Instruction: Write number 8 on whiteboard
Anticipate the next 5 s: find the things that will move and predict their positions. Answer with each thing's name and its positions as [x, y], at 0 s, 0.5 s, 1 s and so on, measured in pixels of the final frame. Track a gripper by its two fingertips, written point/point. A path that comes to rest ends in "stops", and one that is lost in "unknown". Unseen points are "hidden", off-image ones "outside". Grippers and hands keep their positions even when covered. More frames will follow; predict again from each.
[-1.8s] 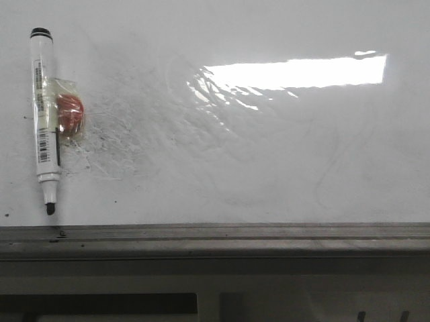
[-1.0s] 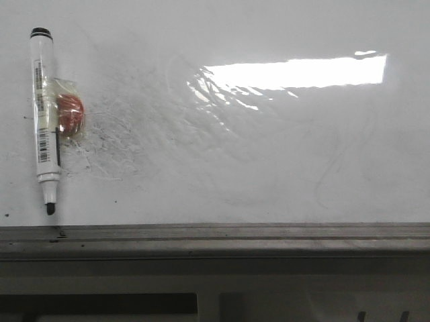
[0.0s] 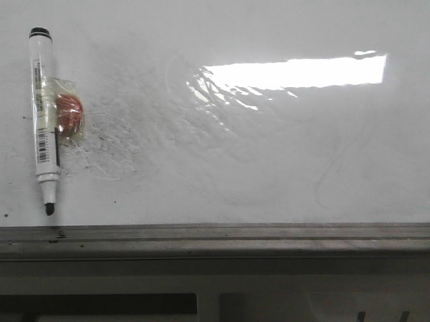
white marker with taped red magnet: [48, 117] [48, 117] [48, 117] [48, 117] [48, 117] [53, 117] [65, 119] [95, 118] [99, 66] [102, 80] [117, 74]
left gripper: outside outside outside outside [9, 86]/[0, 70] [44, 113]/[31, 100] [88, 155]/[72, 145] [90, 181]/[76, 168] [78, 147]/[65, 118] [76, 161]/[65, 120] [75, 169]/[66, 121]
right gripper: outside outside outside outside outside outside outside outside [173, 58]/[190, 68] [125, 63]/[147, 71] [96, 66]/[121, 72]

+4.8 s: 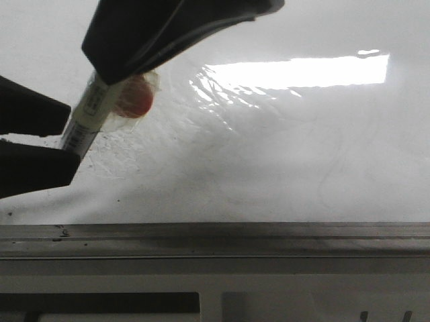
white marker with taped red magnet: [104, 89] [136, 52] [167, 15] [193, 15] [196, 33] [173, 41] [150, 48] [129, 56] [103, 66] [57, 88] [50, 92]
left gripper: [75, 169]/[66, 121] outside outside outside outside outside [85, 71]/[61, 40] [101, 100]/[76, 70] [108, 123]/[76, 87] [74, 126]/[21, 53] [71, 121]/[16, 63]
right gripper: [96, 66]/[121, 72] outside outside outside outside outside [149, 11]/[184, 10] [122, 14]/[166, 17] [100, 21]/[156, 26] [95, 39]/[183, 42] [105, 48]/[191, 49]

